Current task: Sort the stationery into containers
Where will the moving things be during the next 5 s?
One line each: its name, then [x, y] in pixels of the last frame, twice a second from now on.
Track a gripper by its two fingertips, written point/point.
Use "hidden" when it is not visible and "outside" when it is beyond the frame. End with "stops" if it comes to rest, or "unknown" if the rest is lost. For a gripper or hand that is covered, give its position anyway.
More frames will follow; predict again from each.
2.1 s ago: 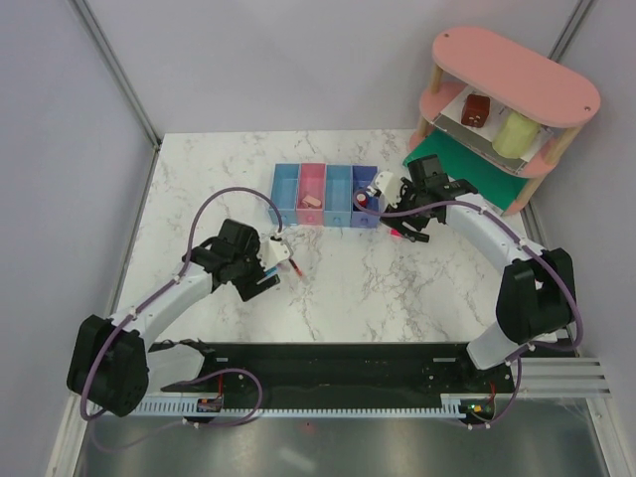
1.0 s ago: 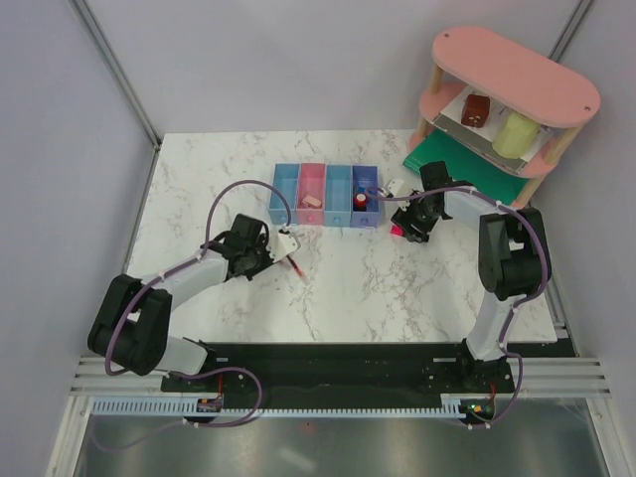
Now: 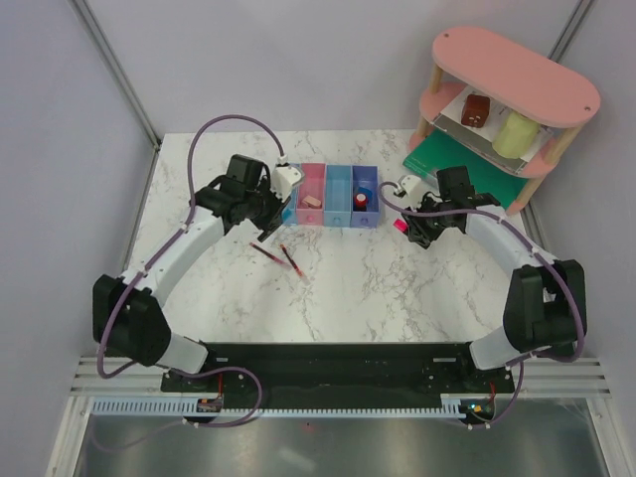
blue-capped black highlighter: [274, 225] [273, 194] [282, 193] [288, 192] [288, 192] [288, 192] [282, 193] stops
pink-capped black highlighter: [411, 234] [396, 211] [365, 195] [333, 176] [294, 167] [278, 183] [292, 193] stops
robot's left gripper: [280, 219]/[280, 219] [268, 175]/[268, 175] [278, 173]/[278, 173] [237, 183]/[264, 192] [218, 217]/[248, 233] [218, 224]/[247, 239] [224, 225]/[251, 241] [239, 231]/[261, 249] [246, 233]/[259, 260] [267, 231]/[266, 261] [273, 250]/[268, 261]
robot's right gripper: [410, 238]/[414, 232] [399, 214]/[404, 208] [369, 206]/[373, 200] [332, 180]/[336, 175] [287, 172]/[292, 169] [278, 187]/[282, 184] [280, 187]/[291, 177] [314, 190]/[321, 174] [335, 223]/[339, 209] [338, 229]/[342, 216] [339, 229]/[343, 216]

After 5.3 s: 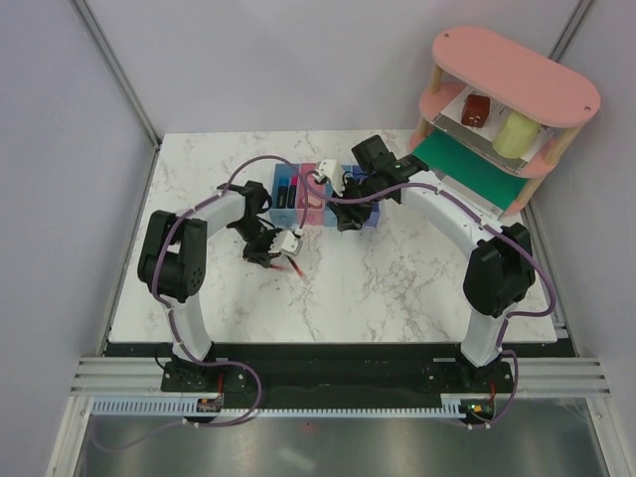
dark red pen: [265, 263] [255, 256] [237, 238] [217, 217] [214, 202] [226, 181] [280, 159] [286, 157] [274, 157] [264, 158] [266, 153]
orange-red pen: [293, 262] [293, 262] [293, 262] [293, 262] hidden [301, 264] [313, 261] stops
robot's left gripper: [269, 265]/[268, 267] [262, 263]/[262, 263] [240, 235]/[240, 235] [218, 218]/[218, 218] [212, 209]/[212, 209] [225, 182]/[225, 182] [282, 155]/[282, 155] [290, 156]/[290, 156] [276, 158]/[276, 158] [264, 158]/[264, 158] [263, 158]/[263, 158]
robot's right gripper: [339, 229]/[342, 216] [343, 250]/[348, 238] [324, 261]/[328, 249] [304, 281]/[309, 269] [297, 274]/[299, 270] [316, 268]/[316, 268] [361, 239]/[361, 239] [342, 269]/[344, 251] [322, 264]/[324, 249] [306, 261]/[308, 246] [309, 266]/[310, 256]

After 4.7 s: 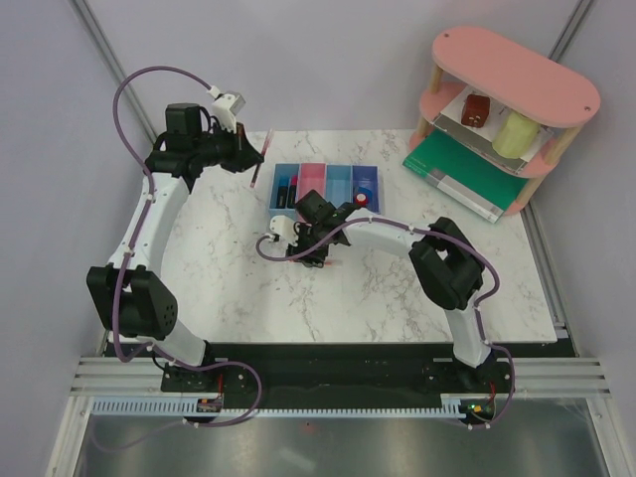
dark red pen: [261, 159] [269, 149] [310, 146] [338, 175] hidden [330, 195] [329, 195] [329, 195] hidden hidden hidden
orange-red pen: [316, 261] [313, 259] [336, 272] [363, 240] hidden [370, 187] hidden hidden hidden hidden hidden
robot's left gripper: [262, 158]/[262, 158] [271, 148]/[271, 148] [308, 147]/[308, 147] [341, 171]/[341, 171] [340, 181]/[342, 181] [336, 182]/[346, 182] [304, 151]/[314, 153] [278, 172]/[288, 174] [271, 186]/[280, 190] [260, 190]/[269, 193] [253, 189]/[262, 193]
robot's right gripper: [307, 265]/[308, 250] [309, 260]/[309, 260] [333, 274]/[333, 274] [359, 239]/[359, 239] [376, 192]/[376, 192] [376, 190]/[376, 190] [375, 200]/[375, 200] [371, 181]/[371, 181] [348, 189]/[348, 189] [340, 193]/[340, 193] [342, 199]/[332, 192]

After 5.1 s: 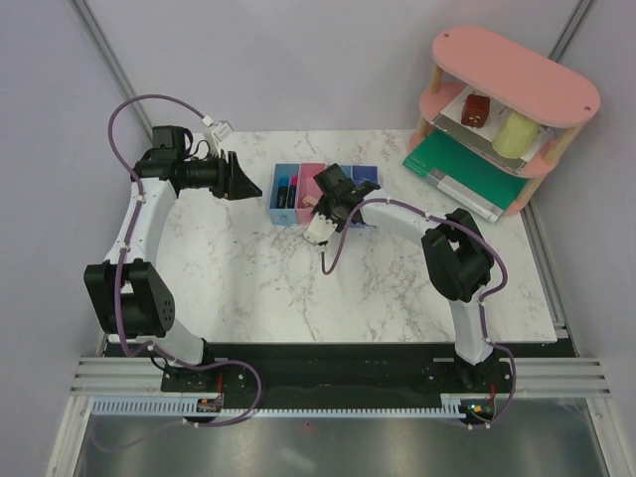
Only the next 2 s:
robot's left gripper: [253, 189]/[262, 193] [253, 190]/[262, 194] [243, 188]/[259, 200] [221, 201]/[247, 222] [210, 215]/[240, 229]
robot's right gripper: [342, 199]/[331, 192] [340, 179]/[329, 169] [371, 183]/[375, 144] [413, 222]/[439, 195] [415, 236]/[444, 214]

